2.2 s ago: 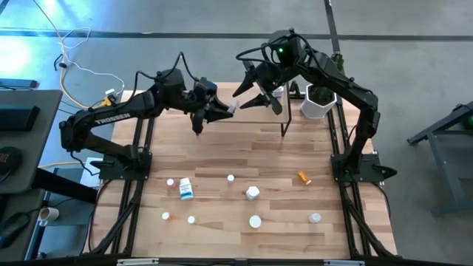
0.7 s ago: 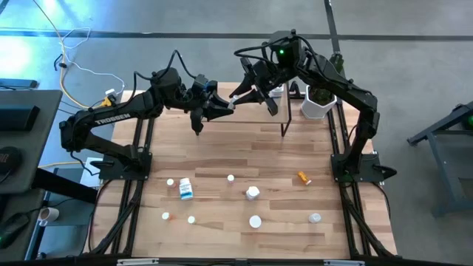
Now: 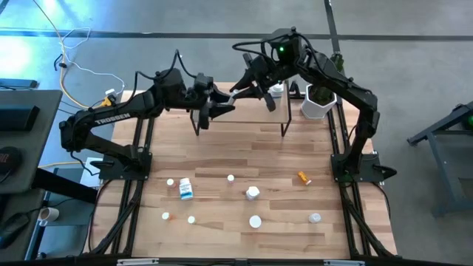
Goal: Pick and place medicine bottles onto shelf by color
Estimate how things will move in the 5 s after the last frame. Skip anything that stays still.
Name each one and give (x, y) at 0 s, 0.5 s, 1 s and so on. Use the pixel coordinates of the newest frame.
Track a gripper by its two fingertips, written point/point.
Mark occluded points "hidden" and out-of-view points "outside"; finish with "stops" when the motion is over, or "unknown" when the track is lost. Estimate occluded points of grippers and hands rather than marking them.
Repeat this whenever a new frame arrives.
small tan vial with white cap: (233, 97) (240, 71) (239, 69) (235, 74) hidden hidden hidden hidden hidden hidden hidden
robot's left gripper: (235, 100)/(235, 108) (231, 88)/(234, 97) (221, 69)/(226, 78) (213, 59)/(219, 67) (211, 57)/(217, 66) (211, 57)/(217, 66) (211, 57)/(217, 66) (211, 57)/(217, 66) (211, 57)/(217, 66) (211, 57)/(217, 66) (210, 66)/(215, 75)
robot's right gripper: (233, 95)/(232, 91) (240, 67)/(239, 64) (239, 59)/(240, 56) (232, 73)/(233, 71) (227, 82)/(228, 80) (226, 86)/(227, 84) (228, 89)/(229, 85) (228, 89)/(230, 86) (228, 90)/(230, 86) (228, 91)/(231, 85) (226, 83)/(230, 76)

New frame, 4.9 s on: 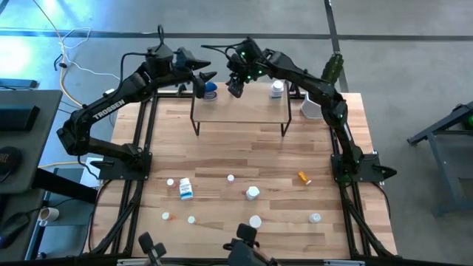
robot's left gripper: (211, 64)/(216, 73) (208, 79)/(212, 89) (199, 114)/(201, 125) (189, 146)/(192, 156) (177, 163)/(179, 173) (169, 173)/(172, 183) (168, 175)/(172, 185) (166, 177)/(172, 186) (168, 177)/(173, 184) (168, 180)/(171, 184) (179, 179)/(182, 183)
robot's right gripper: (226, 84)/(230, 77) (226, 78)/(230, 71) (229, 71)/(233, 64) (235, 71)/(239, 63) (237, 76)/(241, 69) stops

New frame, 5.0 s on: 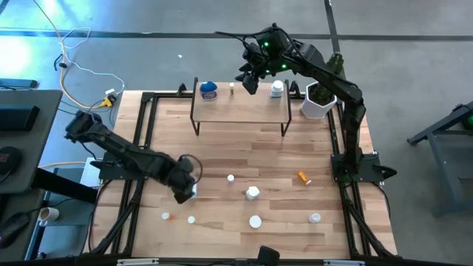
robot's left gripper: (179, 179)/(182, 183) (190, 151)/(193, 156) (193, 108)/(196, 113) (198, 98)/(201, 102) (200, 108)/(202, 113) (199, 107)/(200, 112) (199, 104)/(201, 113) (199, 103)/(201, 112) (197, 101)/(199, 111) (202, 110)/(206, 119) (212, 131)/(216, 140)
robot's right gripper: (236, 79)/(239, 71) (237, 77)/(240, 70) (240, 74)/(245, 67) (242, 72)/(247, 66) (242, 72)/(247, 66) (242, 74)/(247, 67) (244, 76)/(249, 70) (246, 79)/(251, 72) (251, 88)/(256, 83) (261, 113)/(262, 106) (266, 134)/(265, 126)

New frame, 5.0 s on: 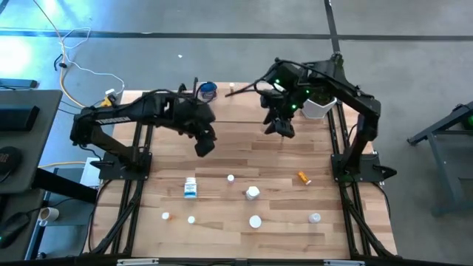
square white medicine bottle: (252, 194) (252, 194) (252, 194) (252, 194) (252, 194) (252, 194) (252, 194) (252, 194) (253, 194) (253, 189) (251, 180)
robot's left gripper: (212, 131)/(216, 140) (210, 142)/(214, 150) (207, 146)/(211, 154) (202, 153)/(206, 161) (201, 154)/(205, 162) (200, 154)/(203, 162) (200, 154)/(203, 162) (200, 154)/(203, 162) (199, 154)/(202, 162) (197, 153)/(200, 161) (191, 146)/(194, 155)
robot's right gripper: (266, 134)/(265, 126) (275, 151)/(274, 142) (275, 158)/(275, 150) (268, 168)/(266, 160) (263, 186)/(256, 174) (257, 194)/(249, 183) (254, 197)/(248, 186) (256, 198)/(249, 187) (257, 199)/(251, 190) (258, 196)/(253, 189) (253, 186)/(250, 178)

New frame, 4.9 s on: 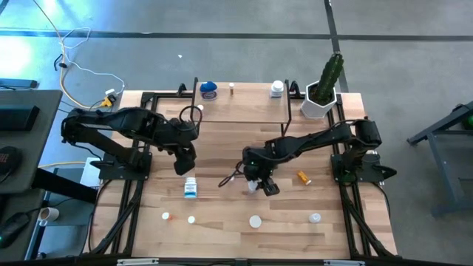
square white medicine bottle: (253, 184) (243, 165) (233, 136) (243, 104) (250, 85) (256, 86) stops
robot's left gripper: (192, 148)/(195, 157) (188, 138)/(191, 147) (185, 132)/(187, 141) (187, 125)/(190, 135) (203, 104)/(206, 113) (201, 85)/(206, 94) (199, 81)/(204, 90) (199, 82)/(204, 90) (196, 85)/(202, 95) stops
robot's right gripper: (255, 188)/(252, 181) (244, 169)/(242, 161) (234, 137)/(233, 129) (240, 103)/(241, 96) (256, 81)/(258, 74) (255, 88)/(257, 81) (255, 92)/(256, 86) (257, 93)/(258, 86) (256, 93)/(259, 84) (254, 92)/(256, 83) (252, 85)/(255, 75)

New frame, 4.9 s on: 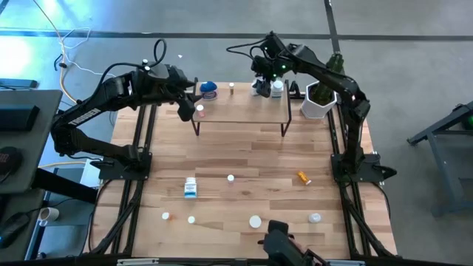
robot's left gripper: (195, 85)/(202, 96) (190, 95)/(196, 107) (179, 123)/(181, 137) (172, 148)/(172, 161) (166, 172)/(166, 185) (163, 190)/(164, 203) (162, 205)/(163, 219) (161, 209)/(165, 222) (164, 211)/(168, 224) (164, 210)/(169, 220) (164, 211)/(167, 217)
robot's right gripper: (253, 87)/(255, 78) (251, 79)/(254, 70) (247, 77)/(251, 68) (244, 86)/(249, 77) (245, 87)/(250, 78) (246, 89)/(250, 80) stops

